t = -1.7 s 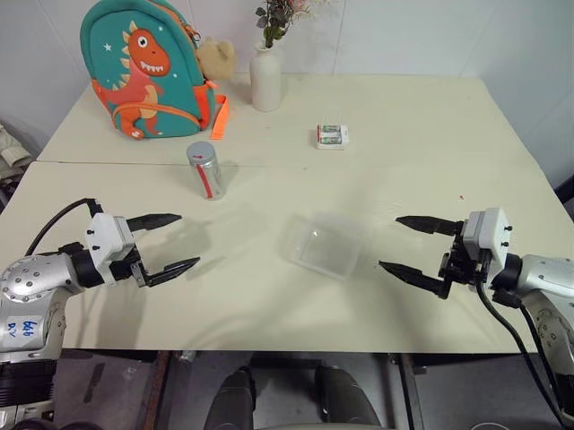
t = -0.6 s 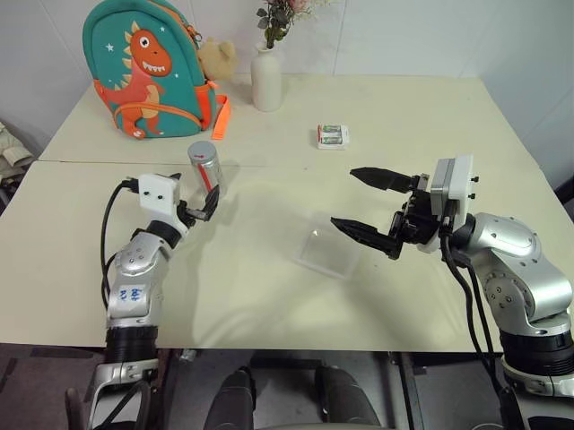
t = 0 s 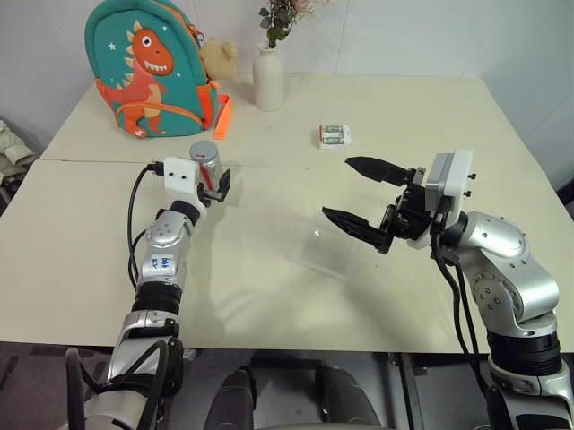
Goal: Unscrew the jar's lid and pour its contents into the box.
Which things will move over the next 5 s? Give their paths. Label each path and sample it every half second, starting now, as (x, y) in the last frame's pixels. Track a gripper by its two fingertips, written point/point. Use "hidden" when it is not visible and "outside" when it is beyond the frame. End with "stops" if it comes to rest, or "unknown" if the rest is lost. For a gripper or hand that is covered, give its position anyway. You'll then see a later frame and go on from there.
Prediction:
silver jar with red stripe: (208, 173) (232, 189) (256, 206) (275, 214) (280, 215) (285, 216) (293, 241) (290, 242) (285, 230) (285, 223) (285, 222)
gray lid with red mark: (202, 152) (228, 168) (253, 184) (274, 193) (280, 193) (286, 194) (295, 221) (290, 222) (284, 209) (284, 201) (284, 200)
left gripper: (195, 161)/(230, 169) (227, 174)/(249, 191) (259, 187)/(268, 212) (281, 195)/(287, 222) (287, 197)/(292, 223) (294, 198)/(298, 224) (305, 221)/(307, 253) (303, 222)/(305, 255) (298, 212)/(301, 243) (298, 205)/(301, 235) (297, 204)/(302, 233)
right gripper: (344, 160)/(321, 209) (315, 163)/(291, 209) (286, 165)/(261, 210) (267, 171)/(242, 212) (269, 172)/(247, 207) (272, 173)/(252, 203) (268, 204)/(266, 240) (272, 199)/(275, 244) (273, 178)/(272, 229) (265, 167)/(256, 218) (283, 167)/(273, 213)

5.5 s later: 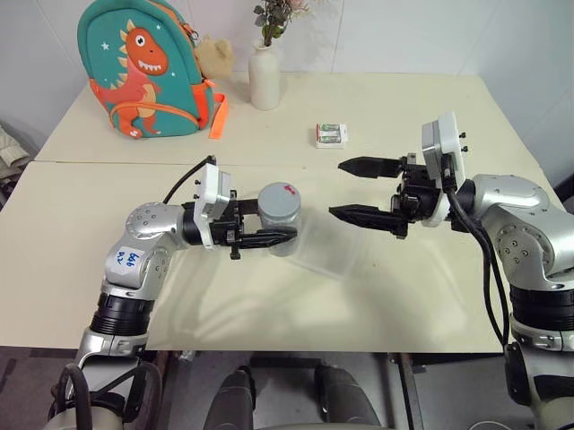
gray lid with red mark: (280, 201) (280, 200) (282, 199) (280, 197) (278, 198) (278, 198) (278, 198) (278, 197) (278, 199) (279, 200) (294, 171)
right gripper: (337, 166)/(328, 210) (286, 160)/(276, 209) (261, 164)/(247, 211) (286, 162)/(274, 209) (308, 159)/(297, 204) (271, 166)/(259, 212) (270, 167)/(258, 213) (290, 166)/(281, 214) (292, 168)/(285, 214) (274, 177)/(269, 218) (282, 153)/(279, 185)

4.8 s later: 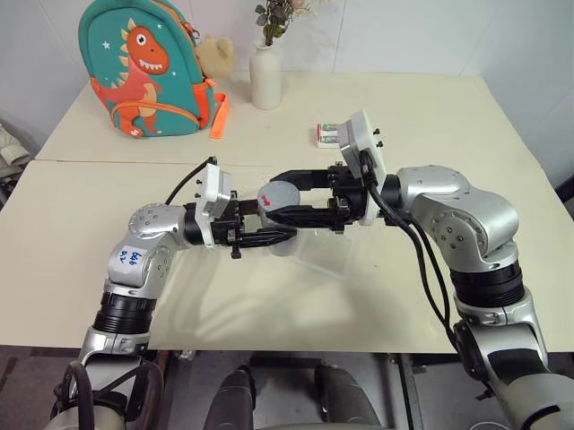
silver jar with red stripe: (281, 221) (282, 221) (277, 218) (278, 213) (278, 204) (294, 183) (329, 159) (356, 160) (356, 163) (296, 157) (230, 168)
gray lid with red mark: (279, 199) (317, 128) (424, 202) (422, 237) (425, 238) (426, 238) stops
left gripper: (293, 204)/(297, 233) (294, 204)/(298, 233) (290, 201)/(293, 228) (291, 197)/(295, 223) (289, 189)/(294, 214) (305, 169)/(308, 192) (343, 145)/(344, 165) (371, 152)/(378, 165) (370, 156)/(378, 169) (299, 148)/(315, 157) (218, 157)/(244, 165)
right gripper: (269, 181)/(265, 214) (302, 110)/(299, 141) (415, 191)/(406, 203) (439, 223)/(406, 235) (418, 210)/(398, 240) (412, 209)/(395, 245) (414, 210)/(393, 240) (413, 203)/(389, 230) (408, 198)/(384, 224) (397, 206)/(374, 239) (385, 218)/(364, 260)

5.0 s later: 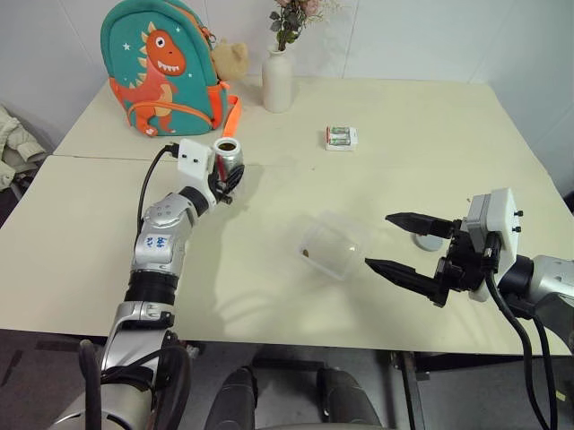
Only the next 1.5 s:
silver jar with red stripe: (230, 168) (222, 187) stops
left gripper: (218, 157)/(244, 165) (206, 175)/(238, 186) (195, 185)/(229, 206) (187, 197)/(214, 229)

